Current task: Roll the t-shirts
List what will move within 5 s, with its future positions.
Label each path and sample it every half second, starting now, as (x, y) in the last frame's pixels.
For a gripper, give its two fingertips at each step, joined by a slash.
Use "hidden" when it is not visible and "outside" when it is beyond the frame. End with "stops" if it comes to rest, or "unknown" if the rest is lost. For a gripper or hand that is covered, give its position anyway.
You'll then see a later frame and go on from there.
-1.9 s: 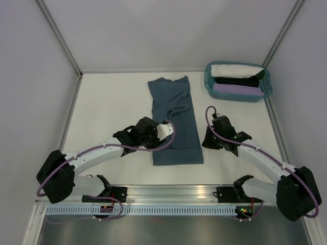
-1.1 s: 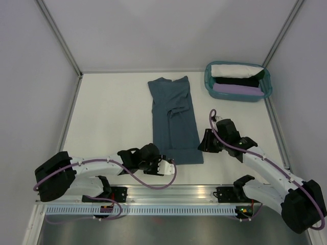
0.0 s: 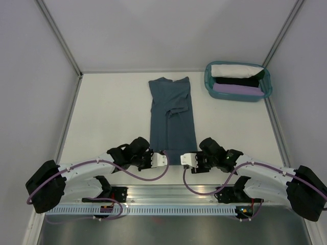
blue-grey t-shirt: (172, 123) (172, 125) (171, 132) (171, 129) (171, 127) (171, 127) (171, 126) (171, 125) stops
robot's left gripper: (153, 163)/(153, 163) (153, 167)/(153, 167) (150, 172)/(150, 172) (150, 166)/(150, 166) (151, 158)/(151, 158) (151, 156)/(151, 156) (151, 156)/(151, 156) (150, 155)/(150, 155) (150, 152)/(150, 152) (150, 138)/(152, 144) (155, 151)/(154, 162)
robot's right gripper: (195, 168)/(194, 159) (194, 165)/(194, 165) (194, 172)/(194, 172) (193, 164)/(193, 164) (193, 156)/(194, 152) (188, 142)/(191, 139) (190, 158)/(195, 155) (191, 156)/(191, 156) (192, 153)/(192, 153) stops

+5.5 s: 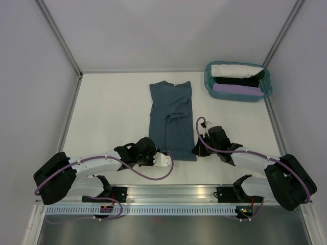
blue-grey t-shirt: (171, 122) (171, 121) (170, 123) (169, 127) (169, 130) stops
robot's left gripper: (151, 154)/(151, 159) (151, 155)/(151, 155) (151, 159)/(151, 159) (149, 161)/(149, 161) (145, 174)/(145, 174) (146, 168)/(146, 168) (146, 167)/(146, 167) (145, 167)/(145, 167) (146, 166)/(146, 166) (147, 162)/(147, 163) (146, 160)/(147, 163)
robot's right gripper: (192, 151)/(192, 151) (188, 140)/(192, 136) (189, 163)/(189, 154) (189, 158)/(189, 158) (189, 171)/(189, 171) (192, 165)/(192, 161) (185, 160)/(189, 152) (185, 169)/(192, 164) (187, 166)/(187, 166) (187, 161)/(187, 161) (188, 161)/(189, 161)

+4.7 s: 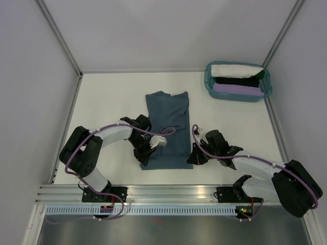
blue-grey t-shirt: (168, 132) (168, 131) (168, 130) (169, 129) (169, 130) (170, 127) (171, 126) (171, 125) stops
robot's left gripper: (146, 164)/(146, 164) (146, 159)/(147, 162) (146, 155)/(148, 159) (146, 157)/(146, 157) (146, 157)/(146, 158) (141, 146)/(144, 149) (154, 143)/(155, 147) (151, 154)/(152, 159) (151, 154)/(151, 160) (153, 155)/(153, 155) (151, 153)/(151, 153)
robot's right gripper: (188, 161)/(188, 161) (188, 161)/(189, 160) (187, 159)/(191, 159) (188, 160)/(188, 160) (188, 163)/(188, 163) (189, 158)/(189, 158) (189, 157)/(189, 157) (191, 155)/(191, 155) (192, 154)/(192, 154) (192, 151)/(195, 152) (184, 146)/(189, 139)

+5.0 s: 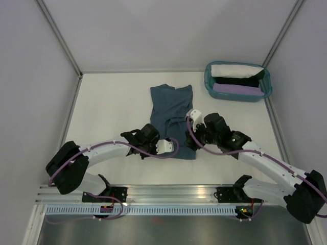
blue-grey t-shirt: (172, 123) (172, 123) (171, 124) (170, 126) (168, 133) (168, 132) (168, 131) (168, 132) (167, 132) (166, 134) (164, 135)
robot's left gripper: (151, 153)/(151, 153) (151, 153)/(151, 153) (152, 155)/(152, 155) (148, 159)/(148, 159) (144, 156)/(143, 165) (145, 150)/(145, 163) (145, 155)/(145, 156) (145, 155)/(145, 158) (144, 156)/(145, 158) (141, 162)/(141, 162) (138, 159)/(139, 163)
robot's right gripper: (185, 143)/(190, 138) (190, 166)/(190, 156) (192, 159)/(192, 157) (188, 165)/(188, 165) (187, 165)/(187, 165) (186, 160)/(186, 160) (185, 154)/(186, 149) (185, 159)/(191, 154) (185, 163)/(185, 163) (183, 165)/(183, 165) (183, 162)/(183, 162)

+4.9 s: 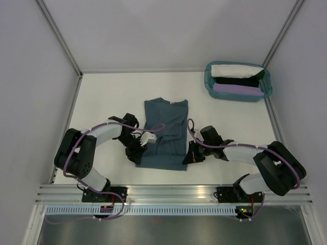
blue-grey t-shirt: (164, 135) (164, 134) (164, 133) (164, 133) (163, 133) (163, 132) (164, 130) (164, 127) (164, 128) (158, 136) (157, 134)
robot's left gripper: (139, 160)/(140, 164) (139, 153)/(141, 159) (142, 155)/(142, 155) (142, 154)/(142, 155) (141, 154)/(141, 154) (140, 152)/(141, 154) (136, 132)/(140, 140) (139, 149)/(141, 160) (140, 151)/(140, 151) (133, 162)/(133, 162) (135, 158)/(135, 158)
robot's right gripper: (184, 163)/(184, 163) (182, 161)/(185, 161) (185, 157)/(185, 157) (184, 144)/(189, 140) (181, 168)/(182, 158) (184, 162)/(184, 162) (185, 158)/(185, 158) (183, 156)/(183, 156) (183, 157)/(183, 157) (178, 163)/(178, 162) (180, 156)/(184, 151)

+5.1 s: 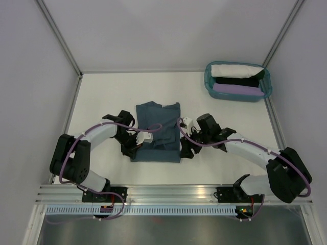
blue-grey t-shirt: (157, 133) (157, 134) (157, 135) (158, 138) (158, 138) (158, 136) (158, 136) (159, 133) (160, 132) (161, 135) (157, 143)
robot's left gripper: (135, 158)/(135, 158) (135, 158)/(135, 158) (132, 164)/(132, 164) (131, 159)/(131, 160) (131, 155)/(132, 156) (132, 155)/(132, 155) (132, 154)/(132, 154) (129, 146)/(132, 149) (132, 138)/(135, 149) (134, 149)/(135, 155) (131, 162)/(131, 162)
robot's right gripper: (180, 157)/(184, 149) (173, 161)/(178, 154) (174, 165)/(174, 165) (175, 164)/(175, 164) (176, 159)/(182, 157) (171, 164)/(176, 152) (175, 169)/(177, 158) (175, 159)/(175, 159) (175, 157)/(175, 157) (175, 158)/(175, 158) (176, 167)/(176, 166)

